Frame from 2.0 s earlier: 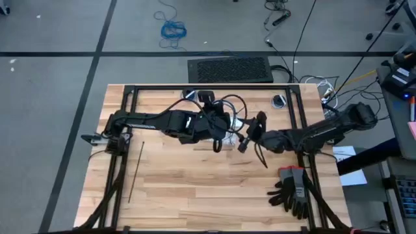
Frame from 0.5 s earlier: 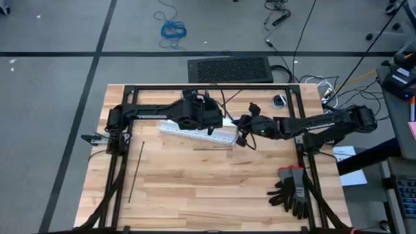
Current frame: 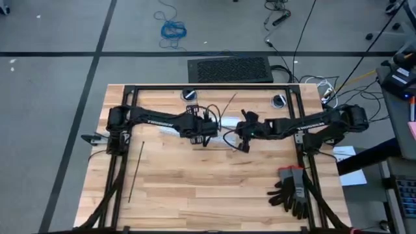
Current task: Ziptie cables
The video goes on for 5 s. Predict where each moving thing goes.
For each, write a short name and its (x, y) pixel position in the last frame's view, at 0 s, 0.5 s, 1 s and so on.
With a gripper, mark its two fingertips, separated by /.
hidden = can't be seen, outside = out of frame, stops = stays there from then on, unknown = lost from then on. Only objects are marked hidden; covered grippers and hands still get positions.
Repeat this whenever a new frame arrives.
white slotted cable duct: (198, 133) (196, 133) (197, 134) (197, 135) (197, 135) (201, 142) (206, 153) (208, 158) (208, 158) (204, 158) (201, 158)
black zip tie: (222, 113) (214, 112) (213, 113) (211, 114) (211, 112) (212, 118) (215, 129) (217, 133) (217, 134) (214, 135) (211, 135)
bundle of thin wires: (207, 134) (206, 135) (206, 136) (207, 137) (207, 138) (210, 144) (215, 154) (217, 159) (217, 159) (213, 159) (210, 159)
left gripper: (205, 127)/(204, 135) (192, 127)/(191, 135) (190, 129)/(189, 136) (188, 131)/(187, 136) (187, 132)/(186, 137) (187, 139)/(186, 145) (188, 151)/(186, 156) (186, 155)/(184, 161) (183, 154)/(181, 161) (179, 153)/(181, 160) (183, 152)/(186, 160)
right gripper: (235, 128)/(234, 133) (224, 132)/(224, 139) (221, 134)/(221, 140) (218, 135)/(218, 141) (215, 135)/(215, 141) (216, 141)/(216, 147) (220, 151)/(220, 157) (221, 155)/(222, 160) (221, 155)/(222, 160) (219, 155)/(220, 160) (216, 155)/(217, 160)

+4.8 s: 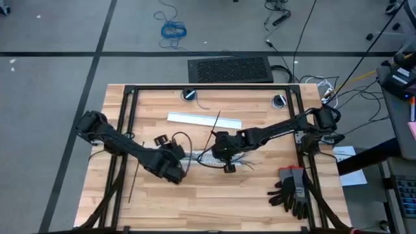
black zip tie: (211, 135) (211, 135) (211, 135) (211, 135) (210, 135) (211, 135) (210, 140) (210, 143) (211, 144) stops
left gripper: (179, 153)/(183, 161) (189, 152)/(190, 160) (198, 151)/(197, 160) (202, 151)/(202, 158) (204, 152)/(203, 157) (206, 154)/(206, 157) (206, 156)/(206, 159) stops
right gripper: (217, 155)/(218, 160) (215, 155)/(216, 160) (214, 155)/(215, 161) (211, 153)/(212, 159) (208, 150)/(209, 157) (208, 150)/(209, 156) (207, 150)/(209, 155) (208, 149)/(209, 153) (208, 149)/(210, 152) (208, 151)/(209, 154) (207, 153)/(208, 156)

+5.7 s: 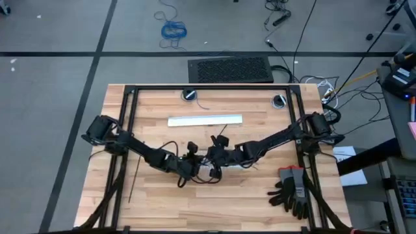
black zip tie: (214, 143) (213, 142) (212, 140) (211, 139) (211, 139) (212, 139) (214, 142) (216, 141) (213, 139) (207, 138) (202, 137)
right gripper: (206, 156)/(207, 159) (205, 157)/(206, 160) (205, 159)/(205, 161) (204, 160)/(205, 162) (203, 160)/(203, 163) stops

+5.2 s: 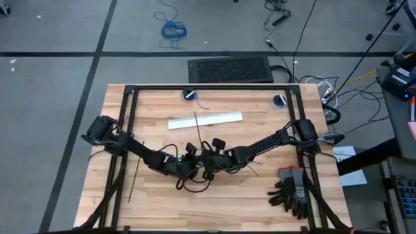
white slotted cable duct: (202, 164) (202, 164) (202, 164) (199, 153) (200, 145) stops
flat white duct cover: (205, 120) (205, 120) (205, 120) (205, 120) (205, 120) (205, 120) (207, 118) (225, 113) (249, 109) (253, 116) (248, 123)
black zip tie: (200, 137) (207, 139) (208, 140) (204, 135) (205, 130) (205, 129) (205, 128) (206, 125) stops
bundle of thin wires: (213, 165) (212, 166) (212, 166) (210, 154) (210, 147) stops
left gripper: (204, 160)/(205, 163) (203, 157)/(205, 166) (204, 157)/(204, 170) (201, 147)/(200, 159) (193, 141)/(194, 152) (184, 135)/(187, 145) (177, 127)/(181, 135) (178, 121)/(184, 130) (192, 116)/(197, 126) (214, 116)/(217, 126) (220, 117)/(222, 126)
right gripper: (200, 161)/(200, 163) (204, 160)/(205, 162) (207, 157)/(208, 161) (214, 145)/(215, 153) (224, 125)/(226, 135) (229, 115)/(230, 125) (230, 113)/(231, 122) (242, 112)/(243, 118) (258, 108)/(258, 114) (264, 105)/(263, 115) (256, 111)/(254, 123)

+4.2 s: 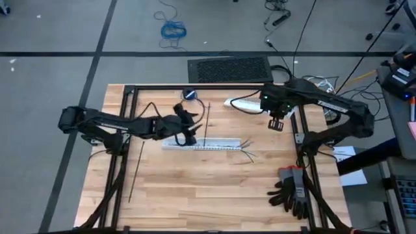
flat white duct cover: (259, 108) (248, 122) (248, 123) (247, 122) (246, 123) (245, 124) (243, 127) (242, 135) (241, 134) (243, 131) (245, 127)
left gripper: (198, 114)/(202, 125) (224, 117)/(226, 127) (218, 116)/(219, 126) (215, 115)/(214, 123) (215, 115)/(214, 123) (217, 115)/(216, 124) (219, 114)/(219, 124) (220, 110)/(221, 120) (218, 107)/(219, 117) (220, 108)/(221, 118) (222, 109)/(222, 119)
right gripper: (265, 106)/(265, 112) (263, 104)/(263, 117) (252, 116)/(248, 127) (252, 117)/(248, 126) (251, 119)/(248, 126) (250, 122)/(248, 128) (248, 125)/(247, 130) (246, 128)/(245, 134) (247, 128)/(245, 134) (248, 126)/(246, 132) (248, 124)/(247, 130)

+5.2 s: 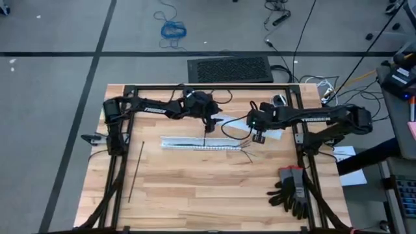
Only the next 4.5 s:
flat white duct cover: (246, 126) (243, 126) (240, 126) (243, 127) (247, 138) (247, 140) (248, 138) (259, 129) stops
left gripper: (222, 110)/(223, 120) (227, 111)/(228, 121) (227, 120)/(227, 124) (231, 125)/(232, 128) (236, 132)/(238, 135) (236, 134)/(238, 137) (237, 135)/(239, 137) (220, 134)/(223, 138) (219, 136)/(219, 141) (219, 136)/(219, 142)
right gripper: (248, 123)/(247, 129) (246, 123)/(245, 129) (246, 122)/(246, 128) (253, 116)/(253, 123) (254, 125)/(253, 139) (245, 131)/(244, 146) (245, 133)/(243, 146) (250, 125)/(249, 133) stops

